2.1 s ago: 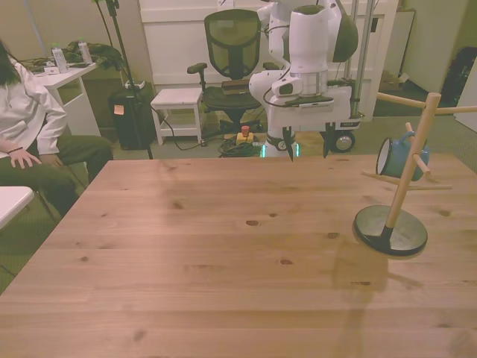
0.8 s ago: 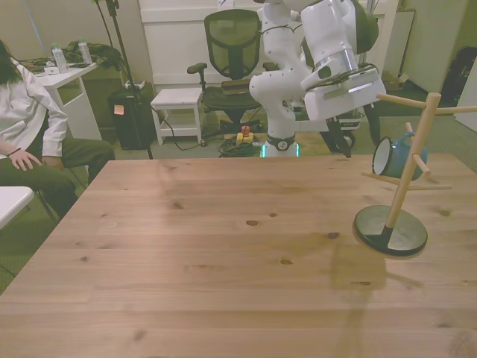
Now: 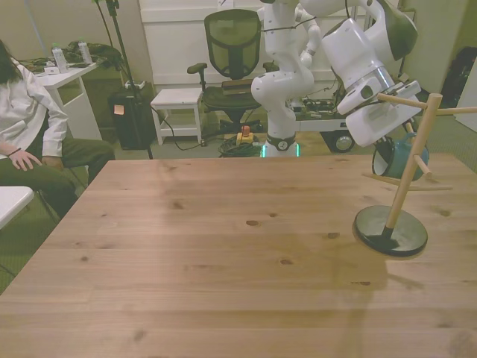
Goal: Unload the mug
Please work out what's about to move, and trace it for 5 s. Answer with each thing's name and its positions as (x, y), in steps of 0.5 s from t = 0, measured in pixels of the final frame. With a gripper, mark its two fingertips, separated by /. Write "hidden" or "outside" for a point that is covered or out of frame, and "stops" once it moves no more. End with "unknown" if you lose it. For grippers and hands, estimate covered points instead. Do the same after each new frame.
blue mug: (400, 157) (404, 158) (404, 158) (405, 158) (404, 155) (398, 154) (402, 153) (408, 151) (411, 145) (417, 141) (424, 139)
gripper: (404, 171)/(423, 155) (411, 174)/(429, 157) (409, 167)/(425, 149) (406, 160)/(417, 149) (408, 157)/(412, 152) (408, 152)/(408, 152) (414, 150)/(414, 150) (421, 148)/(421, 148) (420, 141)/(420, 141) (426, 137)/(426, 137) (431, 134)/(431, 134)

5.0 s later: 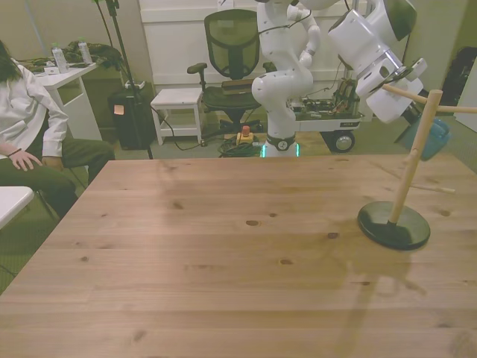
blue mug: (424, 139) (436, 137) (445, 141) (448, 141) (452, 139) (452, 141) (441, 149) (416, 140) (362, 122) (302, 127) (269, 152)
wooden mug tree: (407, 176) (410, 174) (415, 171) stops
gripper: (431, 134)/(431, 134) (440, 134)/(440, 134) (449, 138)/(449, 138) (451, 137)/(451, 137) (455, 134)/(455, 134) (455, 134)/(455, 134) (442, 144)/(442, 144) (427, 138)/(427, 138) (375, 118)/(375, 117) (311, 118)/(311, 118) (286, 156)/(286, 156)

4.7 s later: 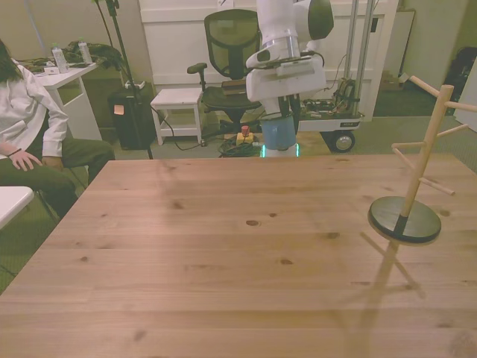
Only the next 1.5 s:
blue mug: (278, 131) (262, 166) (262, 192) (262, 198)
gripper: (296, 131)/(296, 131) (280, 169)/(280, 169) (280, 193)/(280, 193) (280, 197)/(280, 197)

